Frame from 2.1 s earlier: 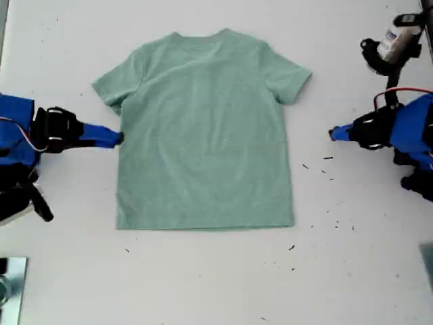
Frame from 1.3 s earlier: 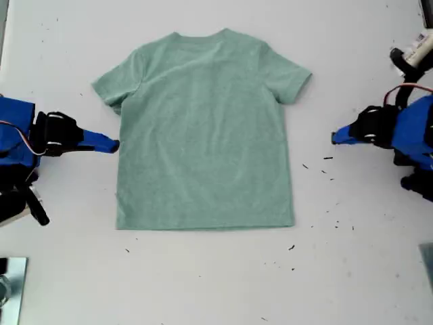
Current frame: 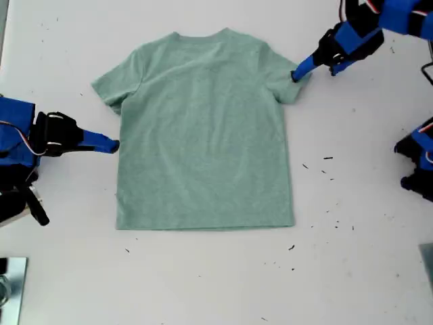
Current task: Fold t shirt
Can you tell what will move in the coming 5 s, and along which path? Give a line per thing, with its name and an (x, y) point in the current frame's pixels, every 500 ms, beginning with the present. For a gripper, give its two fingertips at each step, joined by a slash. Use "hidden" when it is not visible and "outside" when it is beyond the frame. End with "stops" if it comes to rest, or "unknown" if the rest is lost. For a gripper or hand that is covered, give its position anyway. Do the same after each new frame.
green t-shirt: (203, 129) (210, 127) (213, 128) (211, 130) (211, 132) (211, 133) (211, 133) (211, 133) (211, 133) (211, 133) (202, 127)
robot's left gripper: (111, 150)/(111, 150) (111, 150)/(111, 150) (111, 150)/(111, 150) (111, 150)/(111, 150) (111, 150)/(111, 150) (111, 150)/(111, 150) (111, 144)/(111, 143) (98, 43)/(98, 43) (113, 37)/(137, 43) (125, 64)/(143, 68) (129, 44)/(129, 44)
robot's right gripper: (334, 55)/(303, 59) (325, 67)/(320, 68) (324, 60)/(322, 60) (274, 38)/(271, 38) (226, 78)/(210, 79) (268, 42)/(246, 45) (353, 121)/(350, 121) (352, 123)/(349, 123) (346, 120)/(344, 120) stops

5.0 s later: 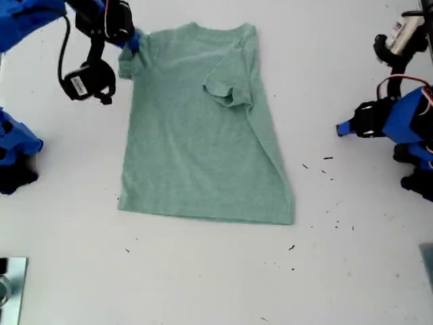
green t-shirt: (202, 127) (207, 131) (206, 130) (205, 130) (204, 129) (204, 129) (204, 129) (209, 130) (222, 133) (208, 133) (202, 135)
robot's left gripper: (129, 44)/(129, 44) (189, 56)/(189, 56) (187, 59)/(204, 65) (107, 143)/(107, 143) (108, 160)/(109, 160) stops
robot's right gripper: (344, 122)/(342, 122) (344, 123)/(342, 123) (344, 125)/(342, 125) (344, 128)/(342, 127) (349, 130)/(347, 131) (292, 156)/(289, 157) (296, 169)/(271, 182) (294, 170)/(292, 171) (298, 166)/(297, 167) (226, 175)/(226, 176) (217, 191)/(199, 200)

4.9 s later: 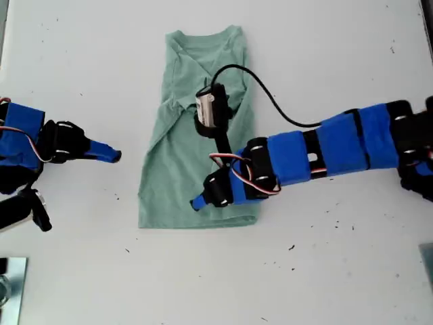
robot's left gripper: (109, 159)/(109, 159) (109, 159)/(109, 159) (109, 159)/(109, 159) (103, 161)/(104, 161) (119, 172)/(141, 180) (138, 181)/(157, 189) (138, 183)/(139, 183) (129, 165)/(130, 165) (205, 186)/(211, 188) (192, 176)/(202, 179) (112, 182)/(112, 182)
robot's right gripper: (216, 191)/(198, 200) (264, 166)/(248, 174) (348, 146)/(346, 146) (346, 144)/(344, 145) (343, 143)/(341, 144) (342, 144)/(340, 144) stops

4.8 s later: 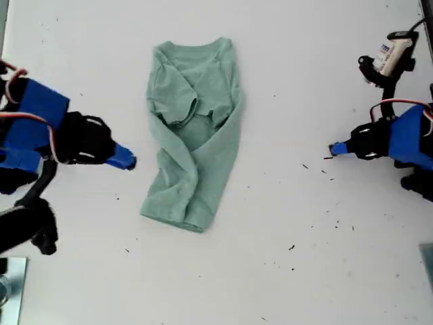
green t-shirt: (194, 132) (194, 132) (194, 132) (194, 132) (194, 132) (192, 133) (187, 173) (184, 152) (181, 130) (179, 116) (179, 116)
robot's left gripper: (126, 167)/(126, 167) (105, 181)/(106, 181) (103, 178)/(103, 178) (118, 198)/(138, 212) (127, 188)/(148, 200) (151, 200)/(153, 201) (165, 254)/(166, 255) (165, 155)/(165, 155) (150, 103)/(158, 101) (93, 41)/(96, 36) (113, 146)/(114, 146)
robot's right gripper: (340, 145)/(338, 146) (340, 145)/(338, 146) (333, 149)/(331, 150) (228, 183)/(203, 197) (215, 198)/(192, 211) (219, 203)/(215, 205) (232, 220)/(229, 223) (208, 132)/(206, 134) (202, 80)/(188, 84) (270, 18)/(262, 16) (327, 119)/(325, 118)

